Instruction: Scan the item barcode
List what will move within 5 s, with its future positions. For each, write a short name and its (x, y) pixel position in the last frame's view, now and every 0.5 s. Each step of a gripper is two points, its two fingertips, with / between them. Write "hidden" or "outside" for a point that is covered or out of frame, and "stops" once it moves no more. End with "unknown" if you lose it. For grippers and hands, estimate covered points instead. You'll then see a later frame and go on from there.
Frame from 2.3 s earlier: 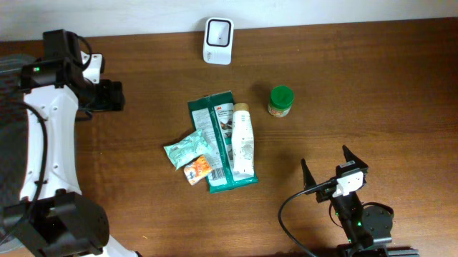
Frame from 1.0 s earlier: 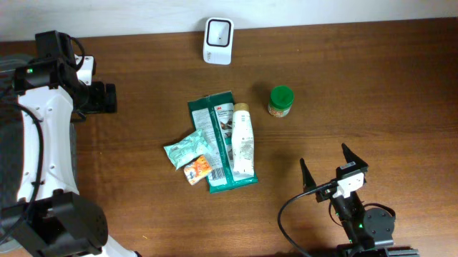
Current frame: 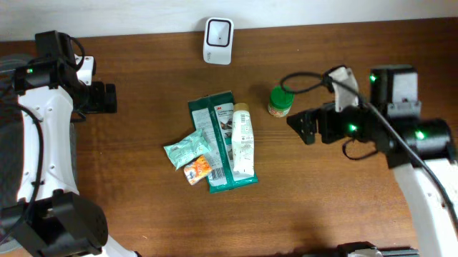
mint green wipes packet: (188, 149) (188, 149) (188, 149) (196, 136) (206, 118) (235, 104) (231, 72) (226, 40) (222, 9) (289, 56) (356, 103)
robot's right gripper: (289, 118)/(320, 107) (228, 110)/(247, 105) (192, 136)/(208, 131) (194, 145)/(195, 144) (209, 123)/(210, 123) (252, 97)/(252, 97) (250, 36)/(251, 36) (219, 5)/(219, 5) (220, 10)/(221, 9) (279, 13)/(279, 13) (370, 99)/(370, 99)

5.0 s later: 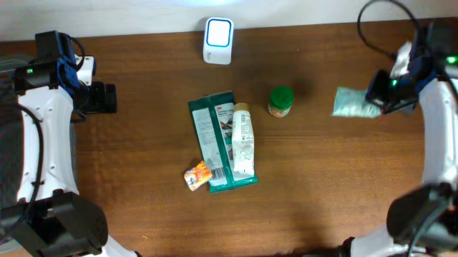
mint green wipes packet: (356, 103) (347, 138) (349, 145) stops
small orange packet: (198, 176) (198, 176) (198, 176) (198, 176) (198, 177) (197, 173) (195, 168) (194, 166) (192, 167) (191, 165) (193, 153)
robot's right gripper: (370, 99)/(370, 99) (350, 120)/(367, 129) (269, 112)/(285, 109) (212, 151)/(222, 147) (202, 171)/(211, 169) (200, 176)/(207, 174) (201, 175)/(201, 175) (191, 155)/(201, 150) (173, 174)/(181, 172) (205, 174)/(213, 172) (194, 169)/(202, 168)

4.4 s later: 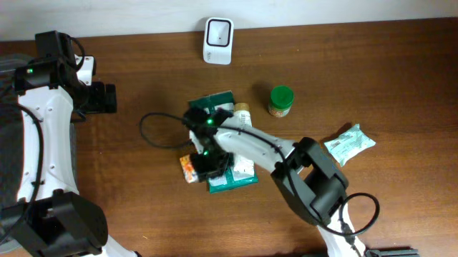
small orange packet: (190, 168) (192, 156) (194, 143) (200, 126) (220, 89) (241, 52) hidden hidden (293, 36) (327, 101) (322, 117)
robot's right gripper: (200, 181)/(207, 179) (197, 166)/(204, 165) (196, 172)/(197, 172) (212, 128)/(212, 128) (241, 109)/(241, 109) (248, 54)/(248, 54) (233, 19)/(234, 19) (229, 36)/(229, 35) (297, 47)/(297, 47) (331, 108)/(331, 108) (316, 134)/(331, 137)

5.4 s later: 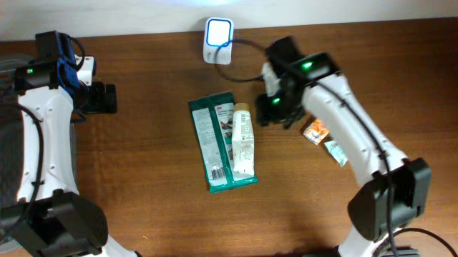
white tube with gold cap: (243, 140) (240, 140) (245, 137) (246, 137) (245, 141) (244, 144) (243, 147) (242, 150) (237, 153) (226, 126) (229, 109)
flat green 3M package: (223, 141) (223, 141) (223, 143) (220, 142) (215, 140) (211, 139) (210, 138) (210, 138) (206, 138) (202, 140) (202, 140)
robot's right gripper: (259, 120)/(277, 117) (231, 157)/(231, 157) (222, 158)/(227, 157) (253, 139)/(267, 140) (237, 148)/(248, 149) (236, 150)/(236, 150) (253, 154)/(256, 153) (238, 164)/(251, 159) (234, 164)/(235, 164) (226, 139)/(227, 139) (229, 120)/(229, 120)

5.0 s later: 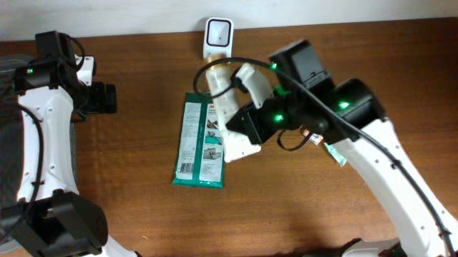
mint green wipes packet: (349, 145) (349, 145) (349, 145) (349, 145) (349, 145) (349, 145) (349, 145) (359, 149) stops
small orange packet: (318, 130) (318, 130) (318, 130) (318, 130) (318, 130) (318, 130) (320, 131) hidden (349, 140) hidden hidden
white tube with gold cap: (229, 109) (233, 81) (237, 54) (239, 32) (233, 37) (291, 62) (309, 104) (321, 132) (332, 137) stops
robot's right gripper: (229, 120)/(229, 120) (230, 54)/(230, 53) (236, 38)/(236, 38) (248, 41)/(248, 41) (241, 43)/(242, 43) (289, 57)/(290, 57) (304, 118)/(305, 118) (313, 141)/(314, 141) (295, 87)/(326, 94) (264, 87)/(292, 91) (272, 99)/(291, 100)

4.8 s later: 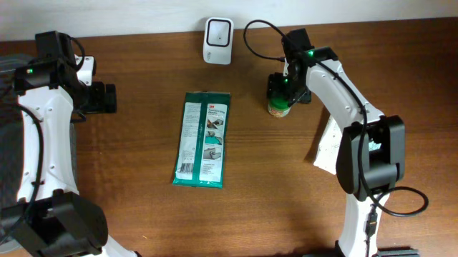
jar with green lid: (281, 101) (281, 114) (282, 124) (282, 124) (283, 124) (278, 126) (272, 128) (274, 127) (270, 125) (251, 112) (229, 91)
robot's right gripper: (270, 95)/(292, 98) (272, 117)/(291, 111) (268, 124)/(295, 115) (268, 120)/(296, 116) (272, 123)/(291, 121) (266, 132)/(278, 117) (255, 127)/(281, 117) (262, 125)/(284, 118) (267, 131)/(284, 125) (230, 111)/(241, 108) (229, 91)/(234, 90)

